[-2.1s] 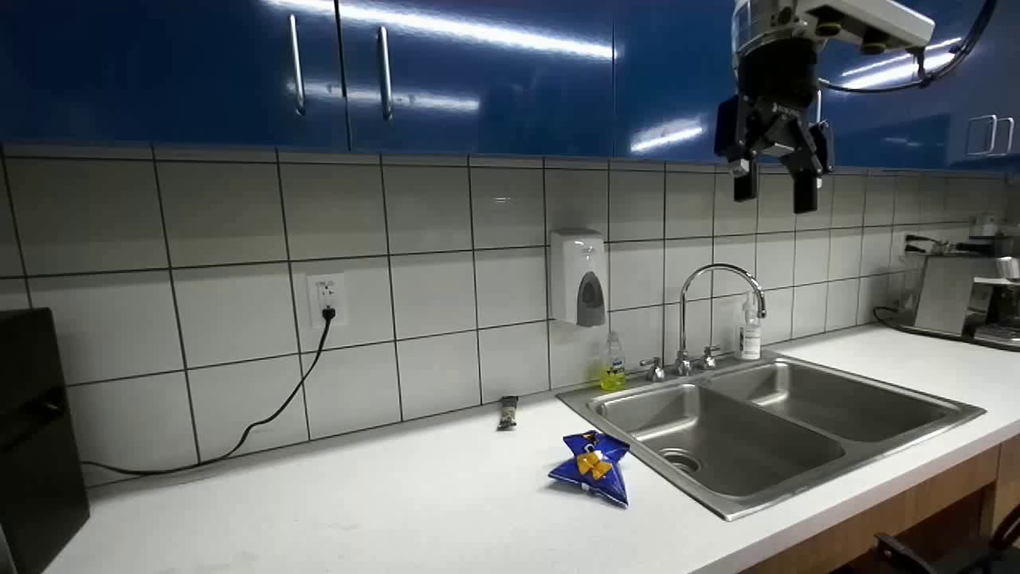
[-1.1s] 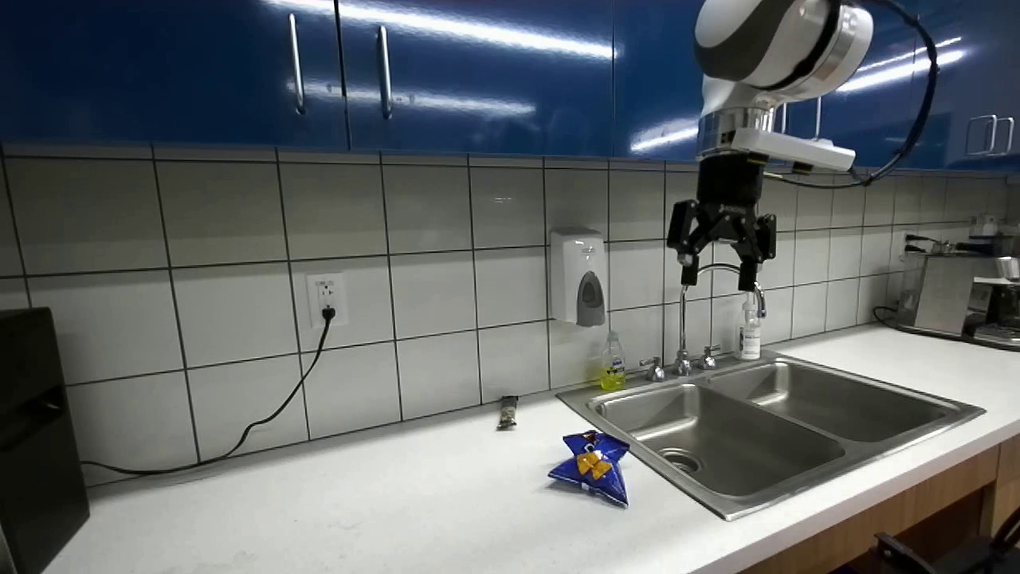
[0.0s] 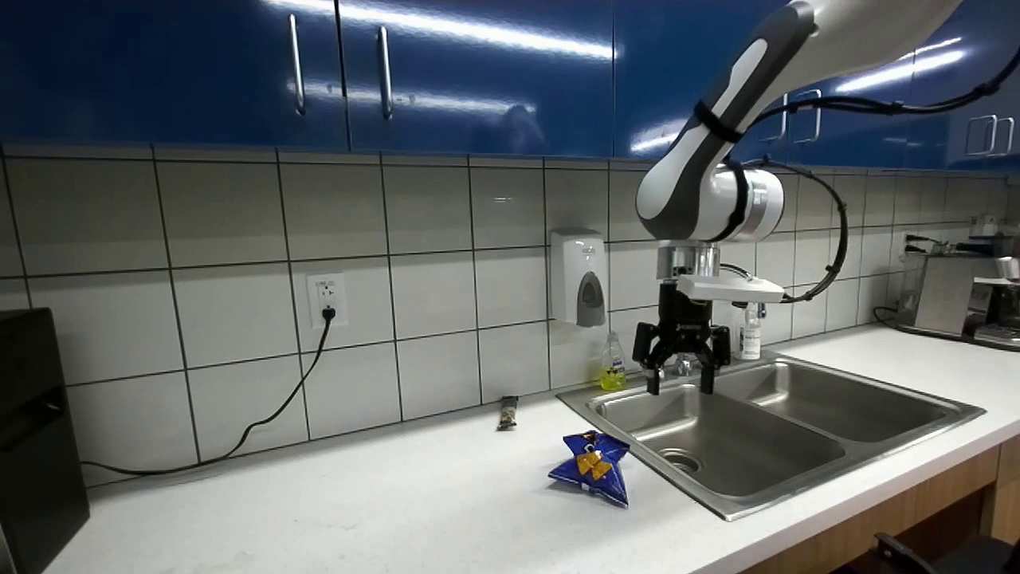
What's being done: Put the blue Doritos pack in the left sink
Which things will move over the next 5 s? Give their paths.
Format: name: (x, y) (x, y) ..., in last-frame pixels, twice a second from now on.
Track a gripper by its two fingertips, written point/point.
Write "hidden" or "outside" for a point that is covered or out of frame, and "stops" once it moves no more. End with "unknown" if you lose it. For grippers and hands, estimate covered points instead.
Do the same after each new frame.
gripper: (704, 392)/(656, 394) (668, 422)/(621, 424) (638, 420)/(592, 420) (631, 425)/(584, 423) (628, 433)/(581, 430) (624, 438)/(576, 434) (619, 442)/(573, 438) (619, 443)/(572, 439) (611, 448)/(579, 445) (597, 451)/(593, 451) (595, 450)/(595, 449)

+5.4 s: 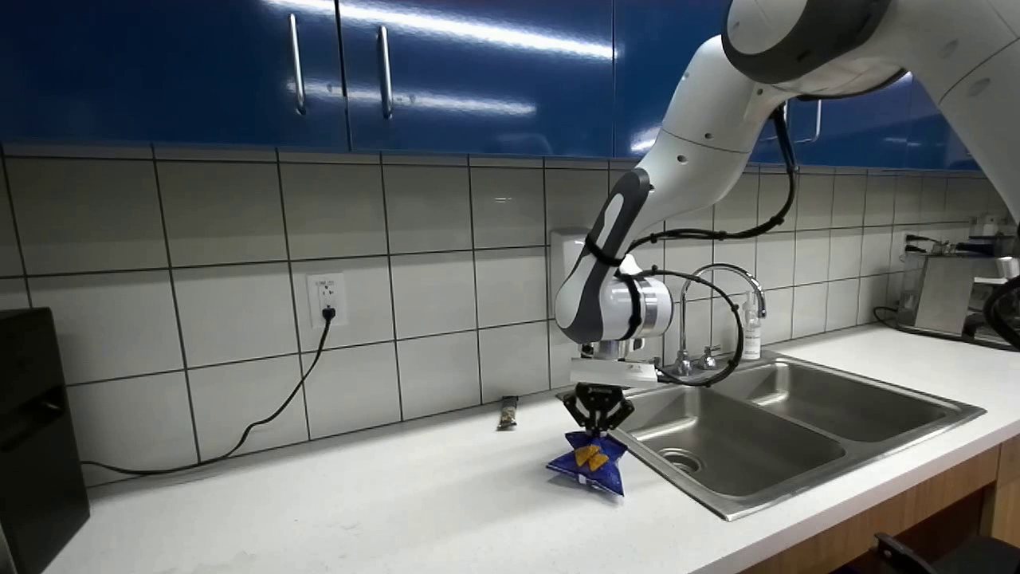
blue Doritos pack: (591, 461) (588, 439) (605, 417) (646, 398) (692, 379) (719, 372) (728, 388) (727, 419) (723, 445) (722, 451) (723, 453)
gripper: (594, 447)/(594, 447) (591, 424)/(591, 424) (604, 403)/(604, 403) (648, 385)/(648, 385) (703, 369)/(703, 369) (731, 357)/(730, 357) (733, 376)/(732, 376) (730, 408)/(730, 408) (726, 436)/(726, 436) stops

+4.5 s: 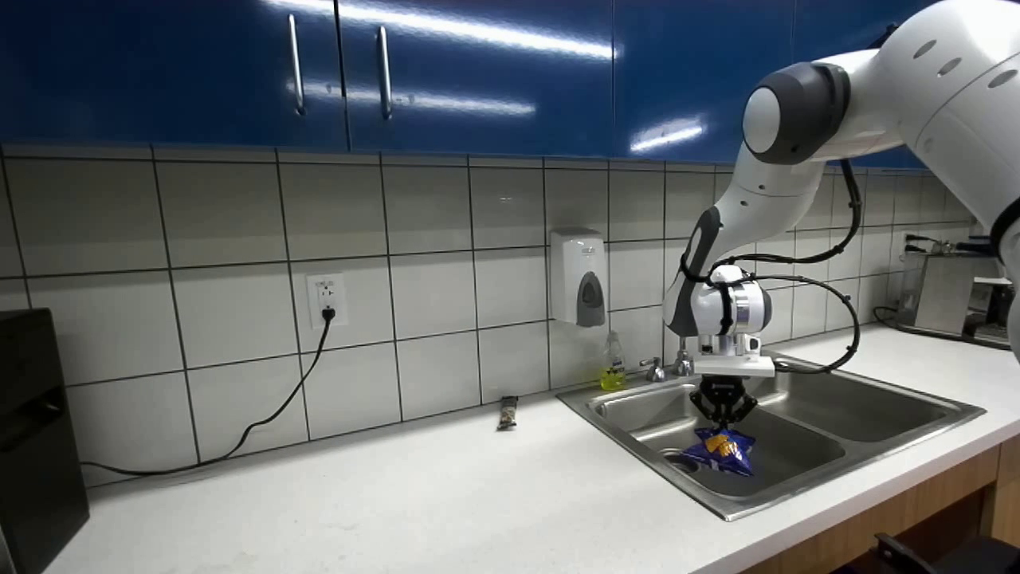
blue Doritos pack: (722, 451) (722, 452) (728, 467) (733, 473) (738, 478) stops
gripper: (725, 440)/(724, 440) (725, 440)/(725, 440) (732, 455)/(732, 455) (745, 472)/(744, 472) (758, 469)/(732, 468) (758, 452)/(713, 450) (744, 436)/(701, 438) (739, 426)/(699, 433) (737, 434)/(700, 446) (740, 440)/(706, 456) (746, 439)/(715, 457)

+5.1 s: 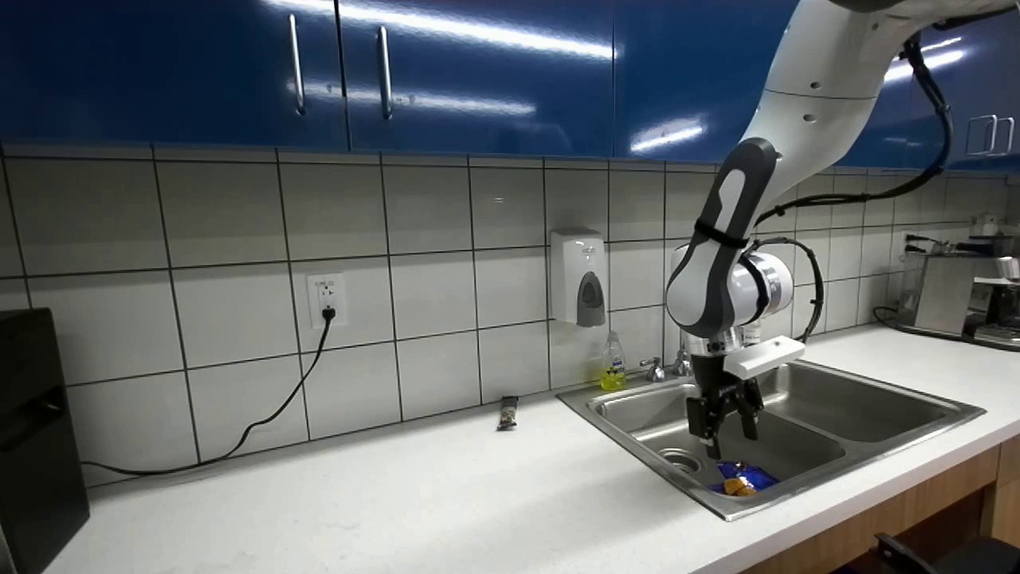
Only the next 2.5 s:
gripper: (748, 438)/(717, 458) (749, 438)/(718, 457) (749, 439)/(718, 459) (740, 455)/(710, 476) stops

